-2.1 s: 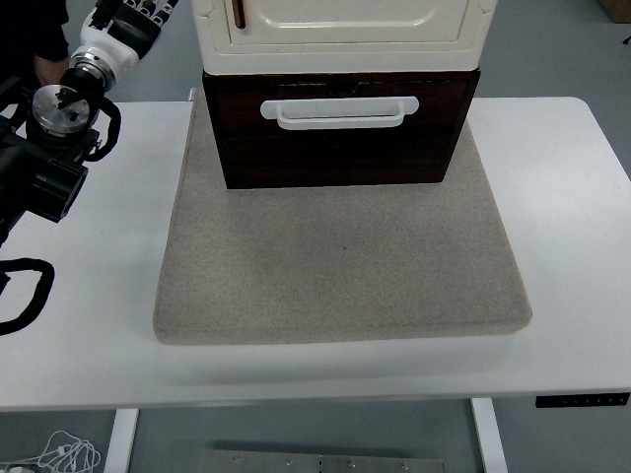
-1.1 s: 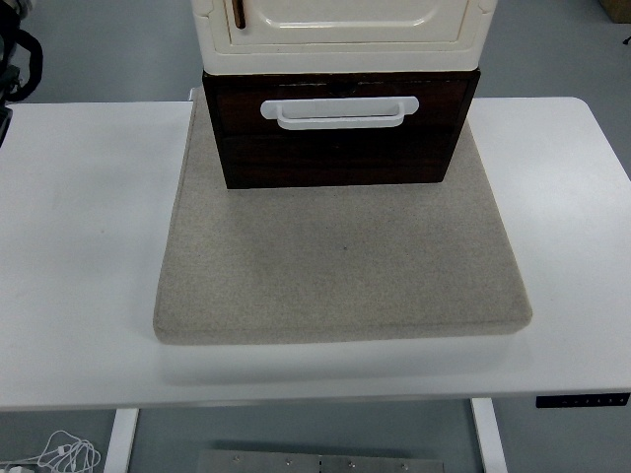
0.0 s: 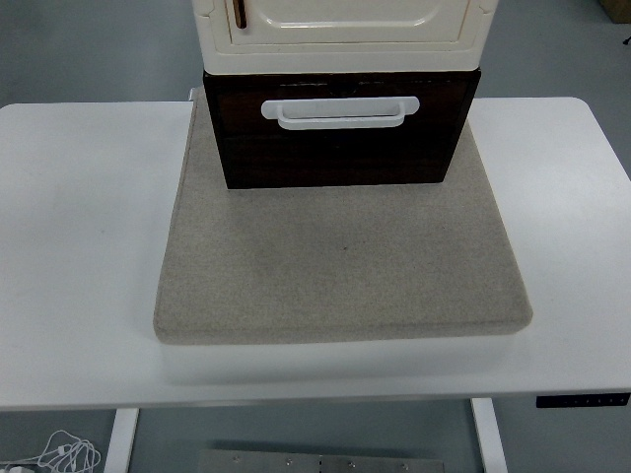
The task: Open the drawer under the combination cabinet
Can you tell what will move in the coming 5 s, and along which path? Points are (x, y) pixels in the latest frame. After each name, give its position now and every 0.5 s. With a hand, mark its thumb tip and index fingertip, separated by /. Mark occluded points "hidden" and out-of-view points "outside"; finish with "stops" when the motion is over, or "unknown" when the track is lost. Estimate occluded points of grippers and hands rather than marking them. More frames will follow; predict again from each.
black and white robot hand: outside outside outside outside (325, 136)/(389, 57) (314, 165)/(359, 96) (318, 164)/(352, 97) (314, 160)/(344, 94) (315, 161)/(344, 95) (325, 172)/(356, 108) (332, 177)/(363, 114)

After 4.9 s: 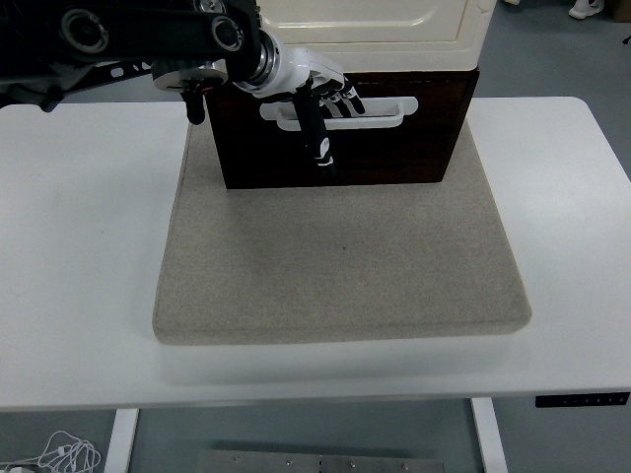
dark wooden drawer with white handle: (341, 106) (342, 110) (343, 115) (344, 120) (345, 126) (345, 128) stops
black and white robot hand: (331, 175)/(362, 112) (333, 183)/(366, 121) (339, 192)/(376, 132) (337, 200)/(380, 142) (338, 207)/(386, 153) (333, 211)/(385, 158) (333, 213)/(388, 161) (349, 202)/(412, 148) (457, 94)/(515, 54) outside outside

